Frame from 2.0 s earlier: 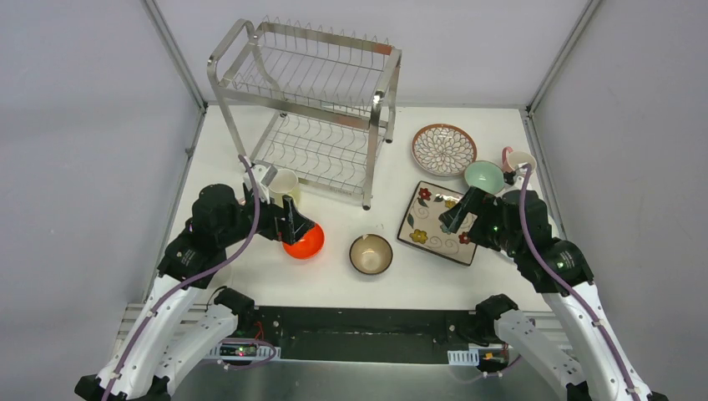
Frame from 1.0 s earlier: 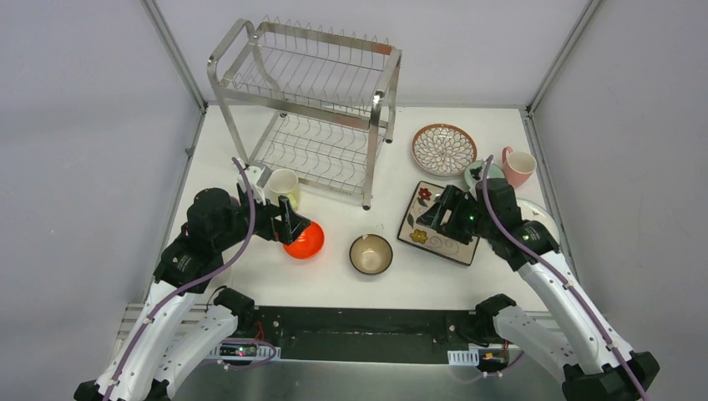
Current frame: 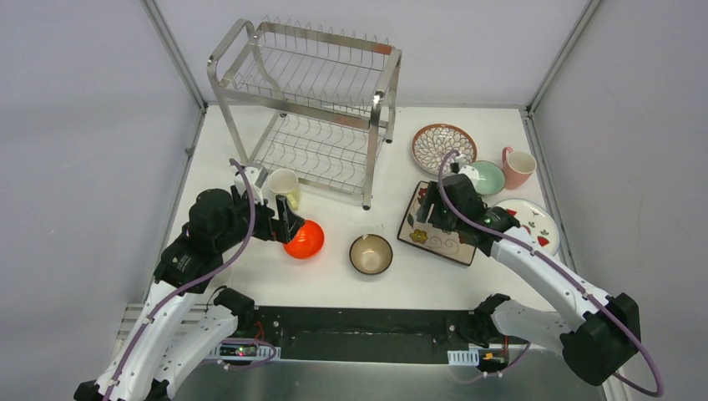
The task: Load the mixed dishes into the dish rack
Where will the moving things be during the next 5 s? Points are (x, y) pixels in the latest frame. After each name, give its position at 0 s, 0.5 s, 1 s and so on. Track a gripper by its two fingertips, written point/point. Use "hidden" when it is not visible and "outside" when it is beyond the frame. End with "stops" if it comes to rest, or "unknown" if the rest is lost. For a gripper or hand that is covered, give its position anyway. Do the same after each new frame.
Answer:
pale green bowl: (483, 178) (483, 178) (483, 178) (483, 178) (479, 178) (473, 179) (454, 191) (430, 205) (380, 230) (335, 229) (323, 231)
robot's left gripper: (276, 210)/(305, 218) (276, 210)/(305, 218) (276, 210)/(305, 218) (277, 210)/(305, 218) (277, 210)/(305, 218) (276, 211)/(304, 218) (276, 211)/(304, 218) (281, 214)/(308, 221) (295, 222)/(318, 227) (303, 225)/(320, 228) (306, 225)/(312, 226)
robot's right gripper: (420, 211)/(442, 217) (477, 189)/(493, 203) (481, 186)/(493, 200) (485, 187)/(495, 201) (485, 192)/(488, 196) (485, 192)/(486, 193) (486, 190)/(486, 190) (448, 217)/(448, 217) (399, 238)/(399, 238) (355, 232)/(355, 232) (344, 230)/(345, 230)

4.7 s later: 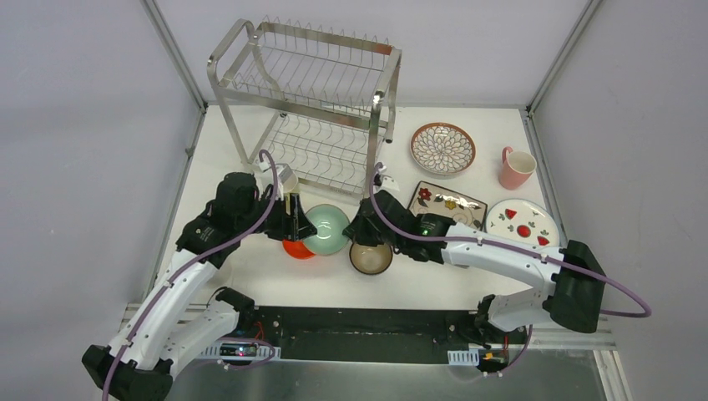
pale green bowl: (325, 229) (322, 231) (318, 234) (316, 236) (316, 237) (317, 239) (322, 237) (339, 219) (345, 218) (345, 219) (351, 212)
robot's left gripper: (305, 226)/(318, 228) (305, 226)/(309, 227) (306, 230)/(306, 230) (304, 232)/(305, 232) (305, 234)/(305, 234) (302, 238)/(302, 238) (292, 226)/(310, 228) (284, 219)/(312, 224) (295, 217)/(318, 224) (298, 216)/(319, 223) (313, 219)/(326, 234)
robot's right gripper: (346, 231)/(346, 231) (344, 230)/(344, 230) (336, 229)/(343, 229) (330, 241)/(343, 223) (319, 277)/(318, 250) (309, 265)/(308, 259) (312, 266)/(312, 264) (325, 232)/(326, 230) (331, 226)/(332, 225) (338, 219)/(339, 218) (347, 204)/(347, 205)

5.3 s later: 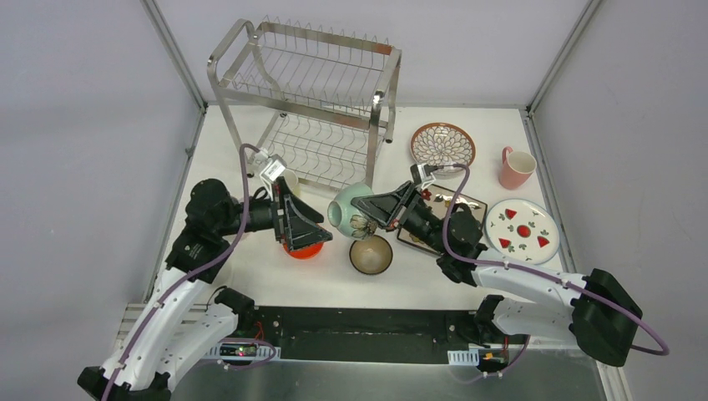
pale green bowl: (353, 209) (363, 202) (350, 193) (344, 192) (347, 200) (348, 207) (348, 210) (346, 211) stops
robot's left gripper: (325, 217)/(331, 232) (336, 205)/(331, 211) (338, 197)/(326, 198) (337, 196)/(322, 195) (338, 203)/(328, 196) (338, 205)/(330, 196) (338, 208)/(333, 199) (338, 211)/(335, 201) (339, 212)/(336, 202) (338, 214)/(336, 203) (337, 206)/(336, 203)
robot's right gripper: (352, 198)/(352, 198) (367, 187)/(366, 187) (357, 172)/(355, 173) (348, 174)/(346, 174) (355, 182)/(353, 182) (367, 189)/(361, 193) (366, 190)/(360, 194) (362, 192)/(357, 196) (361, 193)/(356, 197) (363, 195)/(357, 202) (367, 197)/(362, 205)

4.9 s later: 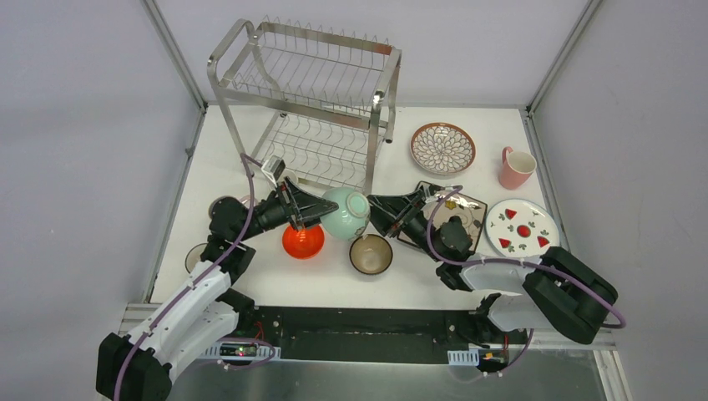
pale green bowl: (344, 214) (342, 215) (343, 206) (336, 173) (337, 154) (341, 151) (344, 153) (346, 157) (348, 163) stops
robot's left gripper: (337, 206)/(336, 202) (337, 203)/(337, 203) (336, 193)/(336, 192) (327, 157)/(327, 157) (334, 139)/(334, 139) (339, 137)/(339, 137) (342, 139)/(342, 139) (339, 141)/(339, 139) (337, 144)/(337, 141) (336, 148)/(339, 144) (342, 159)/(347, 155)
robot's right gripper: (367, 196)/(362, 205) (365, 200)/(362, 208) (368, 200)/(365, 207) (394, 203)/(390, 206) (404, 207)/(401, 211) (410, 210)/(408, 214) (410, 208)/(410, 213) (416, 208)/(415, 213) (418, 210)/(417, 214) stops

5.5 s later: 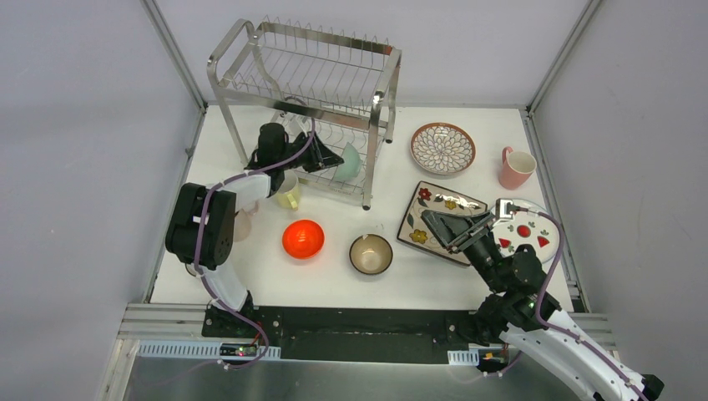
pale green bowl: (348, 163) (348, 162) (339, 163) (329, 165) (323, 166) (323, 166) (334, 164) (337, 163) (337, 163) (346, 159) (349, 153)
robot's left gripper: (343, 158)/(344, 158) (341, 153)/(341, 153) (330, 152)/(330, 152) (313, 162)/(315, 161) (305, 167)/(312, 163) (307, 164)/(317, 159) (318, 161)/(327, 157) (320, 164)/(333, 158) (319, 162)/(335, 156) (332, 165)/(345, 161) (335, 160)/(348, 157)
robot's right gripper: (424, 211)/(423, 215) (423, 211)/(423, 214) (426, 212)/(425, 215) (428, 213)/(427, 216) (427, 214)/(427, 217) (425, 213)/(425, 217) (429, 213)/(430, 215) (429, 213)/(431, 216) (431, 215)/(432, 217) (434, 215)/(435, 217) (437, 216)/(440, 218)

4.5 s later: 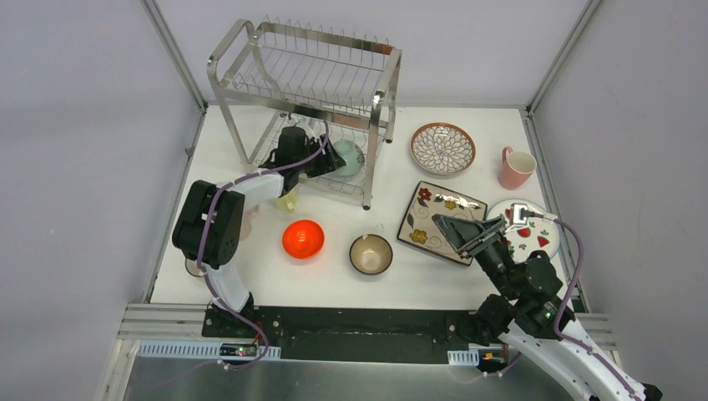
pale green bowl: (346, 158) (350, 153) (351, 151) (355, 147) (355, 145) stops
robot's left gripper: (332, 165)/(345, 161) (335, 160)/(348, 156) (336, 154)/(348, 150) (340, 149)/(351, 145) (342, 151)/(353, 145) (346, 150)/(355, 144) (349, 147)/(358, 141) (346, 152)/(356, 146) (336, 157)/(348, 149) (321, 181)/(334, 172) (317, 204)/(332, 200)
robot's right gripper: (434, 215)/(435, 218) (437, 216)/(440, 218) (440, 217)/(444, 219) (439, 218)/(445, 220) (442, 218)/(448, 220) (443, 218)/(449, 220) (444, 217)/(450, 219) (444, 217)/(455, 224) (441, 220)/(459, 233) (408, 240)/(427, 249) (388, 245)/(403, 251)

